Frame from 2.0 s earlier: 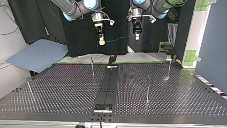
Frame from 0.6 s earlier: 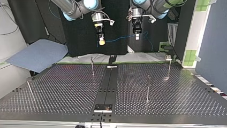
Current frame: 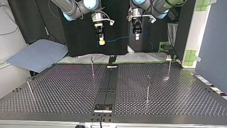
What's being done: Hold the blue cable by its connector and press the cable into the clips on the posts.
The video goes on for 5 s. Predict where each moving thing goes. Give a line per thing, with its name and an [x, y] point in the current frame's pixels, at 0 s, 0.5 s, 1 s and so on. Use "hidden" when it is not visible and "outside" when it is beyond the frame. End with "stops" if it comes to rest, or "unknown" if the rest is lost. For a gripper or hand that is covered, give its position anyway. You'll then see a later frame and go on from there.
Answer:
robot's left gripper: [137, 39] [137, 39] [137, 39] [137, 39] [137, 39] [138, 37] [138, 35] [138, 35] [139, 36] [143, 38] [145, 46]
robot's right gripper: [102, 42] [102, 42] [102, 42] [102, 42] [102, 42] [103, 40] [103, 39] [103, 39] [102, 40] [103, 44] [104, 51]

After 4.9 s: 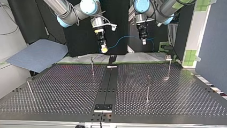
blue cable: [132, 38] [134, 42] [136, 45] [138, 48] [139, 52] [139, 54] [140, 60] [142, 68] [142, 71] [142, 72] [143, 74]
robot's left gripper: [144, 43] [148, 50] [149, 51] [152, 55] [157, 61] [157, 63] [161, 69] [161, 74] [157, 76] [158, 77] [158, 80]
robot's right gripper: [105, 49] [105, 55] [112, 56] [116, 60] [116, 62] [115, 65] [113, 71] [114, 75] [113, 77] stops

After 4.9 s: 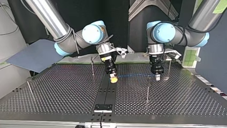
blue cable: [143, 74] [143, 74] [143, 77] [143, 80] [142, 81] [142, 81] [142, 79] stops
robot's left gripper: [158, 80] [160, 83] [159, 88] [161, 90] [162, 88] [162, 84] [159, 78] [155, 71] [151, 70] [150, 71] [149, 71]
robot's right gripper: [114, 78] [114, 78] [112, 79] [108, 81] stops

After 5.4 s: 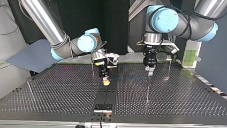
blue cable: [142, 78] [141, 78] [141, 78] [140, 78] [140, 78] [140, 78] [140, 79] [139, 76] [137, 71] [135, 67] [134, 64]
robot's left gripper: [149, 72] [143, 73] [135, 77] [138, 82] [138, 84] [137, 84] [137, 85] [134, 82] [126, 69] [123, 62] [117, 58]
robot's right gripper: [107, 80] [106, 81] [105, 82] [105, 82] [104, 82] [105, 82] [105, 82] [103, 80] [99, 71] [95, 63] [87, 62]

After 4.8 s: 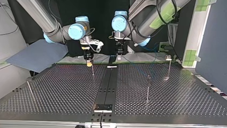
blue cable: [134, 65] [133, 62] [133, 60] [132, 59] [131, 61] [130, 63] [130, 64] [129, 65] [128, 66] stops
robot's left gripper: [119, 59] [116, 58] [115, 55] [110, 54] [105, 55] [103, 54] [101, 54] [98, 57] [97, 57] [96, 59] [97, 60]
robot's right gripper: [90, 62] [88, 57] [86, 52] [83, 53] [82, 51] [79, 52] [78, 55] [78, 57] [75, 59] [74, 61] [74, 61]

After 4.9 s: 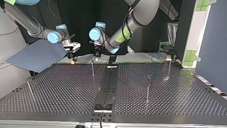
blue cable: [128, 67] [128, 68] [128, 70] [127, 72] [126, 73] [126, 72] [125, 72] stops
robot's left gripper: [97, 60] [98, 62] [98, 64] [97, 68] [97, 70] [98, 69] [101, 66] [98, 60] [94, 52] [93, 53] [93, 54]
robot's right gripper: [74, 61] [74, 61] [74, 62] [74, 64] [72, 65] stops

